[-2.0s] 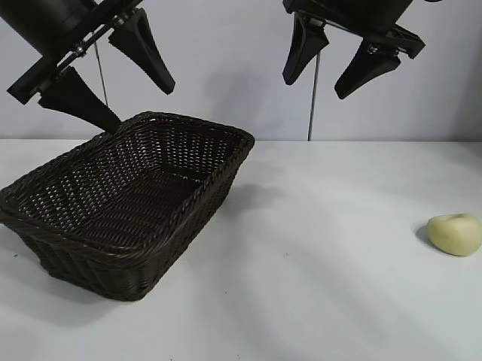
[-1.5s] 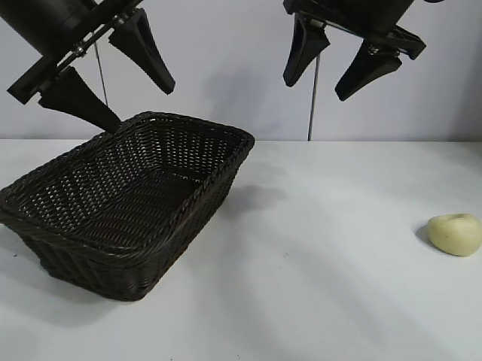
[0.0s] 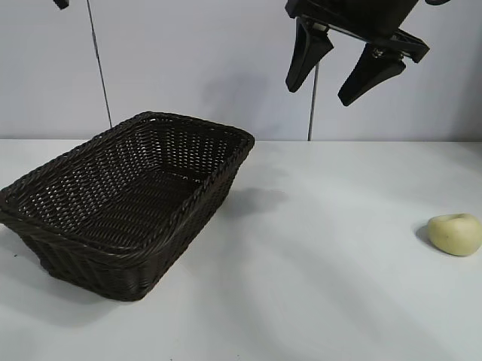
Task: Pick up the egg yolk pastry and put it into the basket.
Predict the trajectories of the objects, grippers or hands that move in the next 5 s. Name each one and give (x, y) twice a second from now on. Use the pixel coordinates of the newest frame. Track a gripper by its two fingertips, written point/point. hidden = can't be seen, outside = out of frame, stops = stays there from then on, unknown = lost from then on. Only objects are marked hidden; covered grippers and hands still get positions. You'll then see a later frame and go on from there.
dark brown wicker basket: (128, 205) (128, 205) (128, 205) (128, 205) (128, 205) (128, 205) (137, 202) (148, 200) (166, 198) (189, 198) (213, 198)
left gripper: (0, 38)/(64, 8) (0, 157)/(34, 113) (1, 237)/(51, 175) (12, 255)/(78, 190) (30, 267)/(87, 209) (46, 278)/(92, 231) (50, 267)/(82, 234) (51, 250)/(67, 231) (62, 232)/(72, 222) (81, 215)/(93, 207) (101, 197)/(114, 191)

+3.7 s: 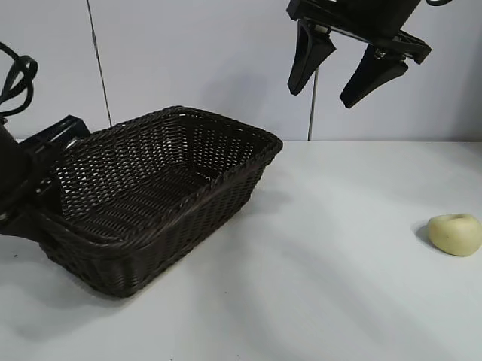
dark brown wicker basket: (153, 199) (176, 198) (199, 198) (223, 198) (217, 203) (210, 209) (206, 213) stops
left gripper: (51, 242)/(60, 230) (71, 225)/(81, 215) (90, 207)/(102, 200) (109, 189)/(123, 185) (108, 197)/(122, 192) (105, 205)/(120, 201) (99, 210)/(126, 202) (88, 202)/(142, 185) (85, 169)/(138, 148) (81, 137)/(134, 111) (81, 113)/(132, 82)

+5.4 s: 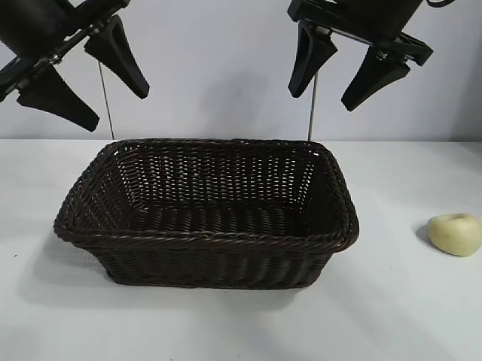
pale yellow egg yolk pastry: (455, 234) (455, 234) (455, 234) (455, 234) (455, 234) (455, 233) (458, 216) (460, 200) (463, 183) (460, 119) (426, 114)
left gripper: (95, 129)/(145, 96) (108, 142)/(160, 111) stops
right gripper: (294, 96)/(347, 109) (294, 96)/(347, 109) (301, 100)/(355, 112) (366, 115)/(420, 124) (449, 140)/(480, 147) (458, 167)/(480, 172) (458, 176)/(480, 177) (458, 184)/(479, 182) (458, 193)/(477, 187) (454, 129)/(473, 121) (419, 125)/(441, 114)

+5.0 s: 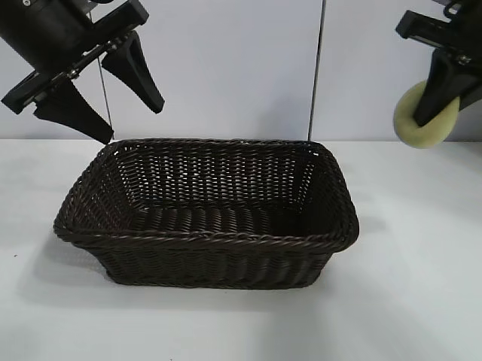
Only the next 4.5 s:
pale yellow egg yolk pastry: (426, 114) (351, 116) (290, 128) (265, 171) (247, 205) (242, 218) stops
right gripper: (419, 125)/(441, 114) (345, 129)/(367, 116) (286, 142)/(307, 128) (261, 182)/(281, 170) (238, 204)/(266, 201) (219, 177)/(265, 192) (238, 119)/(292, 140) (302, 82)/(356, 104) (321, 89)/(376, 109) (340, 95)/(397, 114)

